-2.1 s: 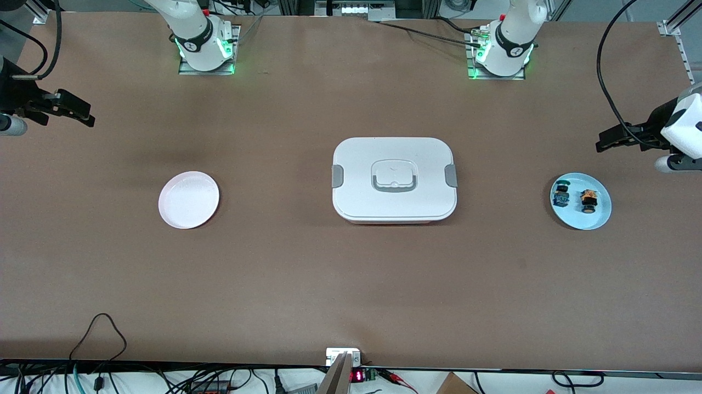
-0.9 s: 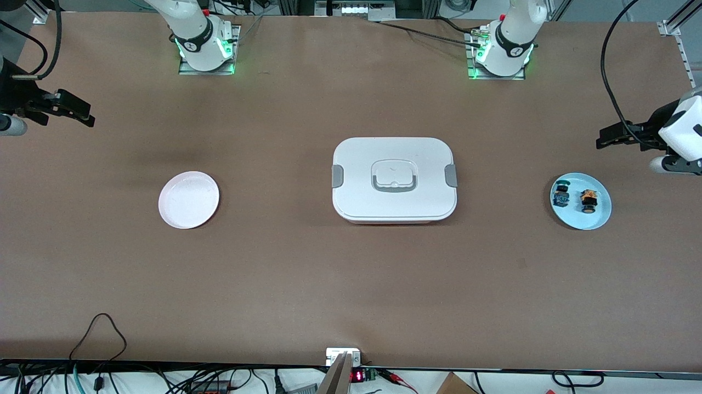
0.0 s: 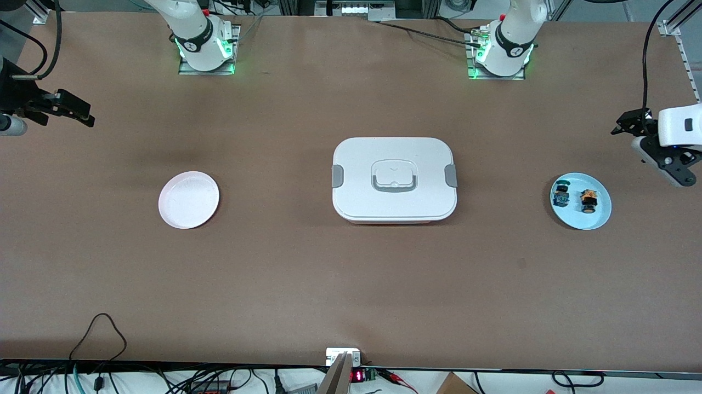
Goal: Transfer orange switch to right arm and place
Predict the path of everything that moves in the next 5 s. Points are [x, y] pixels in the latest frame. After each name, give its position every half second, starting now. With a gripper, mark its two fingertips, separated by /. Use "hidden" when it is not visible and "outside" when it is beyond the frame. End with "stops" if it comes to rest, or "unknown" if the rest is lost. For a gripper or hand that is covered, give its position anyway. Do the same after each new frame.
orange and black switch: [589, 201] [589, 201] [589, 201] [589, 201] [589, 201] [589, 201] [589, 201] [589, 201] [591, 202] [598, 202] [612, 202]
right gripper: [612, 134]/[619, 121] [606, 145]/[621, 177] [601, 159]/[612, 190] [595, 172]/[602, 203] [591, 185]/[594, 213] [588, 189]/[591, 212] [587, 191]/[589, 211] [587, 193]/[589, 210] [589, 195]/[591, 209] [597, 196]/[598, 211] [610, 194]/[611, 211]

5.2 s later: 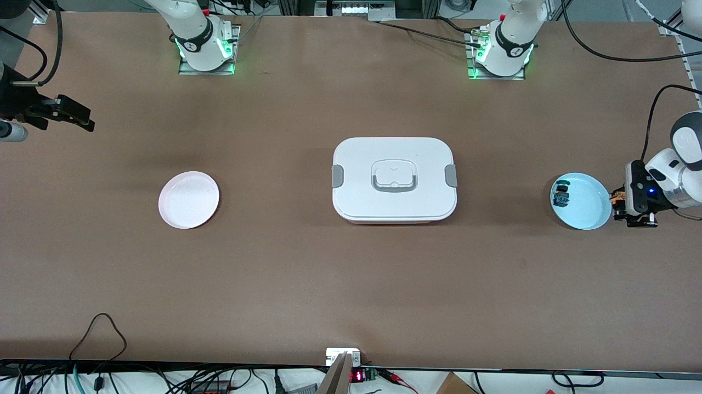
orange and black switch: [619, 202] [582, 194] [544, 185] [504, 176] [452, 162] [394, 151] [353, 146] [353, 148] stops
left gripper: [93, 127]/[90, 115] [103, 125]/[100, 113] [113, 124]/[109, 112] [129, 122]/[124, 111] [171, 121]/[162, 113] [206, 121]/[193, 117] [232, 127]/[222, 128] [262, 138]/[260, 142] [302, 143]/[300, 146] [342, 149]/[339, 151] [348, 150]/[346, 152]
right gripper: [615, 194]/[616, 211] [578, 183]/[579, 205] [541, 173]/[541, 198] [501, 161]/[501, 190] [450, 147]/[447, 178] [392, 135]/[389, 167] [351, 130]/[348, 162] [351, 131]/[347, 164] stops

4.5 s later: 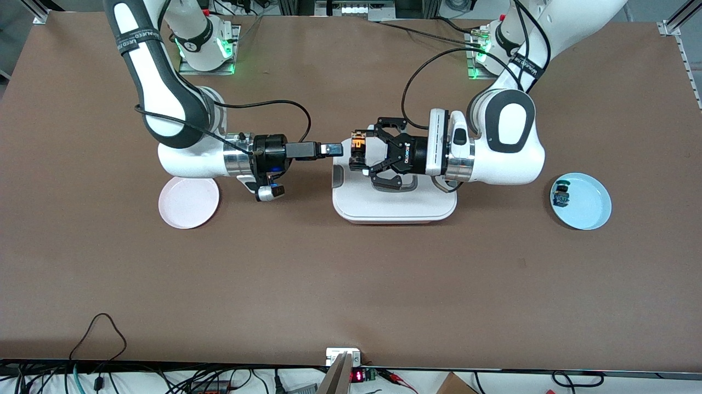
left gripper: [342, 149]/[340, 151] [348, 150]/[346, 152] [355, 152]/[353, 154] [362, 148]/[359, 150] [364, 146]/[361, 149] [363, 148]/[360, 151] [364, 148]/[360, 151] [363, 147]/[359, 150] [363, 145]/[359, 149] [362, 144]/[358, 149] [353, 147]/[349, 151]
right gripper: [354, 134]/[352, 166] [354, 134]/[352, 166] [354, 134]/[352, 166] [354, 134]/[352, 166] [354, 134]/[352, 166] [354, 134]/[352, 166] [354, 133]/[352, 166] [354, 131]/[352, 166] [359, 127]/[355, 169] [391, 135]/[386, 180] [445, 147]/[441, 192]

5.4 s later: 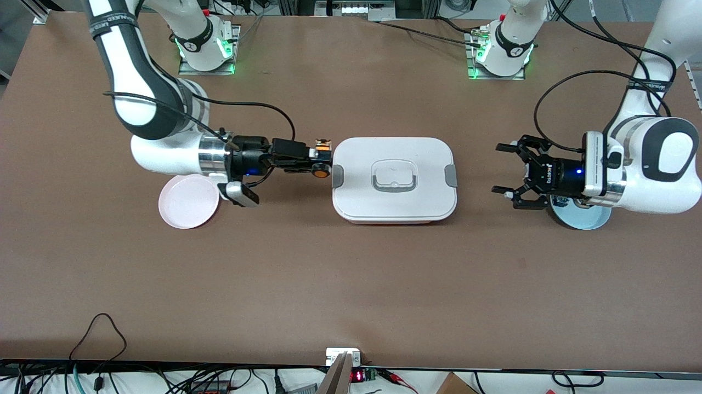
orange and black switch: [321, 159] [271, 159] [228, 161] [202, 164] [171, 167] [158, 173] [161, 177] [166, 182] [173, 186] [181, 191] [189, 194]
left gripper: [328, 155]/[324, 160] [278, 156]/[273, 160] [234, 158]/[230, 160] [208, 163]/[203, 157] [174, 171]/[172, 161] [159, 178]/[160, 167] [162, 183]/[163, 172] [167, 187]/[169, 176] [174, 191]/[175, 180] [182, 197]/[183, 185] [187, 202]/[189, 187]
right gripper: [497, 147]/[493, 189] [514, 149]/[509, 190] [537, 148]/[537, 188] [578, 144]/[601, 185] [614, 157]/[655, 187] [617, 145]/[664, 155] [613, 144]/[661, 149] [608, 144]/[655, 148] [603, 145]/[650, 147] [603, 147]/[651, 149] [607, 148]/[656, 151]

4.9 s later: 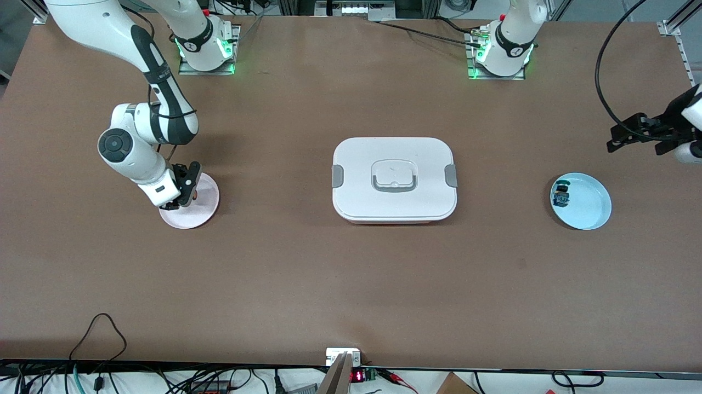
left gripper: [188, 201]/[190, 187] [177, 206]/[183, 183] [167, 212]/[177, 179] [155, 211]/[169, 173] [131, 189]/[150, 162] [147, 160]/[147, 145] [128, 154]/[125, 142] [106, 156]/[102, 145] [98, 163]/[96, 152] [100, 152]/[98, 141] [98, 148]/[96, 137]
right gripper: [608, 148]/[657, 151] [603, 150]/[652, 154] [597, 152]/[647, 156] [594, 153]/[643, 159] [594, 152]/[644, 159] [594, 152]/[644, 159] [592, 151]/[643, 158] [590, 150]/[641, 156] stops

